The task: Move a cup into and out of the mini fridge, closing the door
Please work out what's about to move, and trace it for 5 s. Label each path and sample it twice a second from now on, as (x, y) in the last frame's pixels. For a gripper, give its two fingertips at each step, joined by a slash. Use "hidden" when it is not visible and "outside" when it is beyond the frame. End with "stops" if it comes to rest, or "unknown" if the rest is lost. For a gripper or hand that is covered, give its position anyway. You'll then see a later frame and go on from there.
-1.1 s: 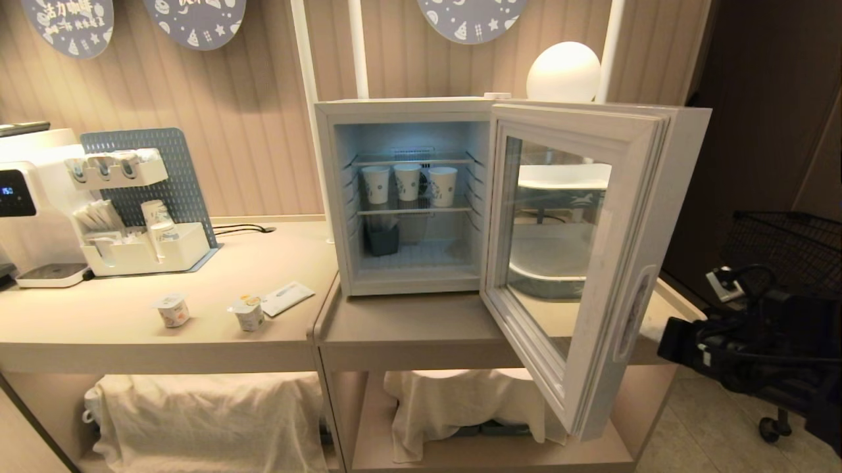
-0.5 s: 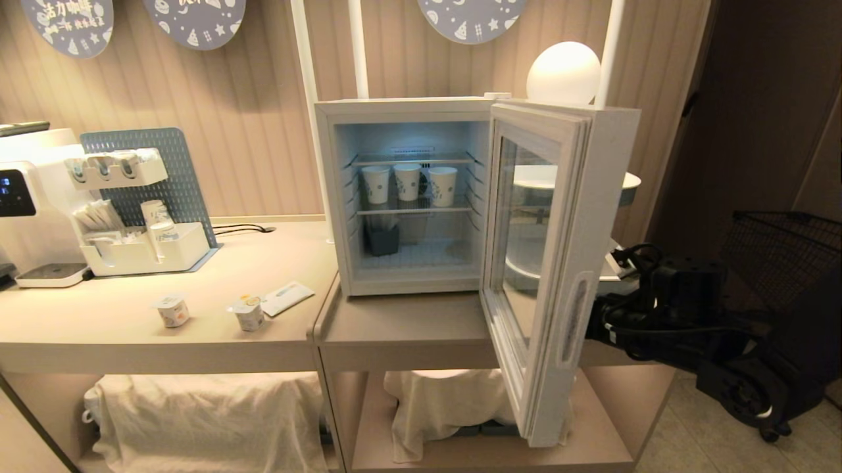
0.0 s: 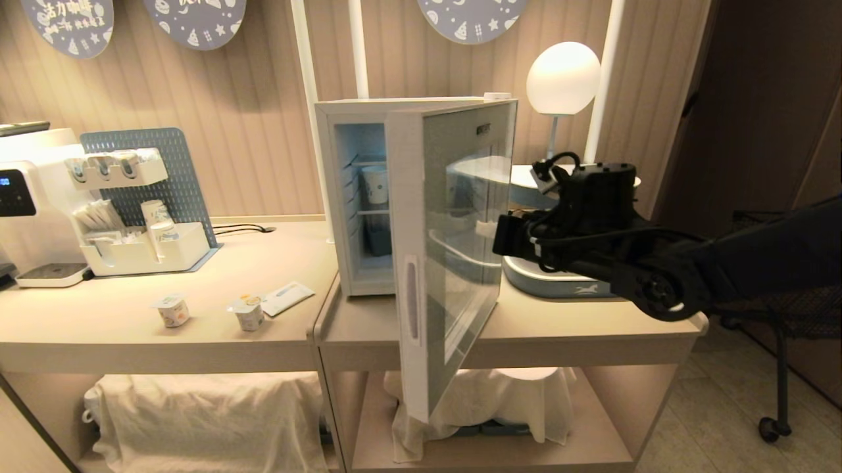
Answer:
mini fridge glass door with white frame: (453, 236) (418, 217) (415, 212) (415, 208) stops
robot's right gripper: (481, 236)/(482, 236) (440, 220)/(441, 220) (432, 234)/(434, 234) (450, 225)/(452, 225) (585, 170)/(587, 170) outside outside outside stops

